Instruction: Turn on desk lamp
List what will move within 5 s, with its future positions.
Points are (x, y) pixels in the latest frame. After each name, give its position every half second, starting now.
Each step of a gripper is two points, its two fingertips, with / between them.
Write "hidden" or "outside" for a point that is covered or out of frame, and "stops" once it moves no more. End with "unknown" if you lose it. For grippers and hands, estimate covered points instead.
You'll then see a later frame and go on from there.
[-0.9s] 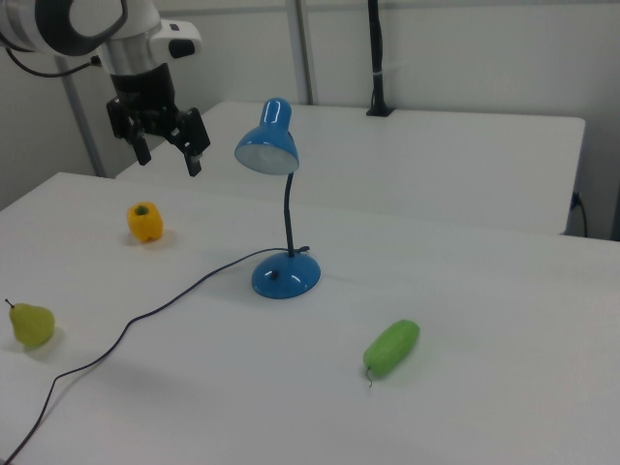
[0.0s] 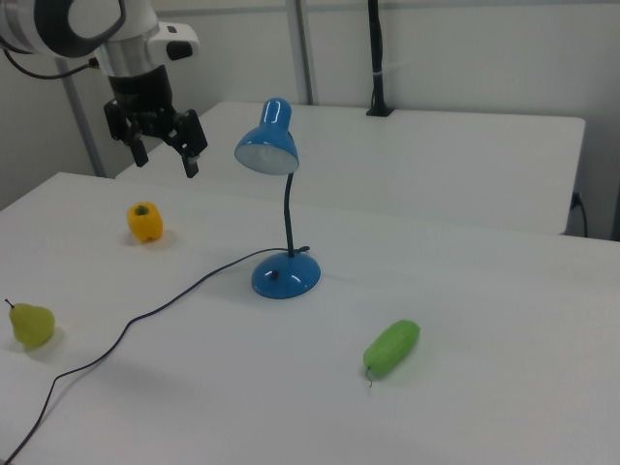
gripper: (192, 174)/(146, 165) (191, 177)/(148, 168) (181, 180)/(162, 176) (172, 179)/(170, 178) (170, 178)/(170, 178) (171, 181)/(171, 180) (191, 211)/(190, 211) (213, 241)/(213, 241) (233, 250)/(233, 250) (255, 251)/(254, 251) (268, 258)/(268, 258)

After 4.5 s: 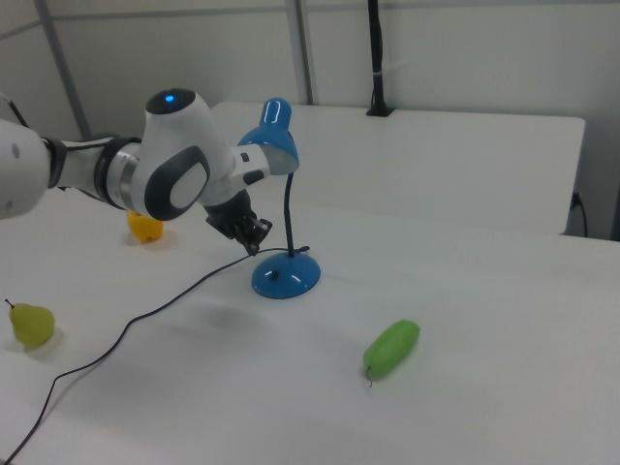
gripper: (255, 251)/(255, 251) (269, 258)/(268, 258) (274, 263)/(273, 263) (275, 265)/(275, 265) (275, 269)/(275, 269) (275, 269)/(274, 269) (275, 269)/(275, 269) (273, 270)/(273, 270) (232, 282)/(232, 281) (195, 255)/(162, 248) (179, 201)/(139, 189)

